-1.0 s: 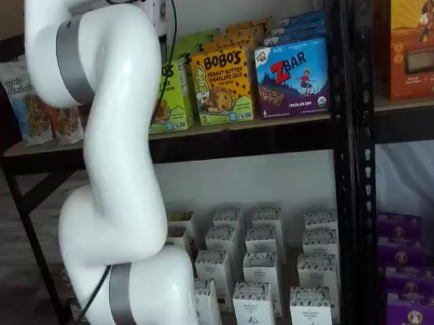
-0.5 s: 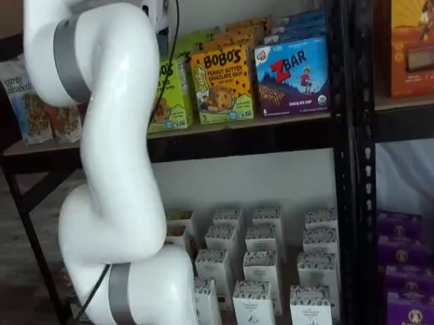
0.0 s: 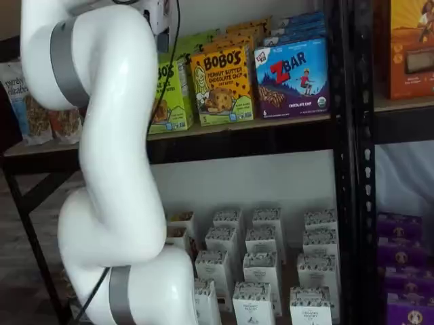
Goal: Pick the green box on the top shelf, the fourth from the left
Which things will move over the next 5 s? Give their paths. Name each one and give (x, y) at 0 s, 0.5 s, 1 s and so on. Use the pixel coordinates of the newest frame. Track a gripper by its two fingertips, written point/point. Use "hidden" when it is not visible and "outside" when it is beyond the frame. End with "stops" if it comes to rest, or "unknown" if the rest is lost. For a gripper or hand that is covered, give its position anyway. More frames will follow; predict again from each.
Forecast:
robot gripper: (151, 69)/(155, 56) (157, 69)/(161, 56) (164, 74)/(167, 62) (165, 81)/(168, 68) (165, 87)/(168, 74) (165, 87)/(168, 75) (165, 87)/(168, 77) (165, 87)/(167, 78) stops

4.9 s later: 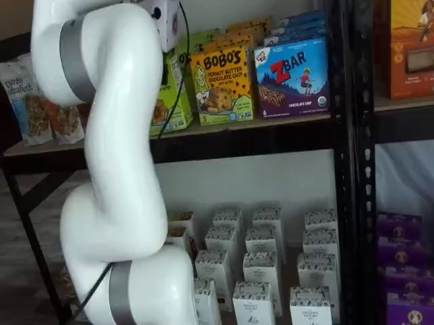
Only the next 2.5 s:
green Bobo's box: (162, 95) (159, 93) (155, 91) (153, 95) (153, 101) (155, 106)
robot gripper: (163, 85)/(165, 79) (161, 83)/(163, 76) (155, 80)/(157, 74) (154, 85)/(156, 78) (154, 90)/(157, 83) (157, 94)/(159, 87)

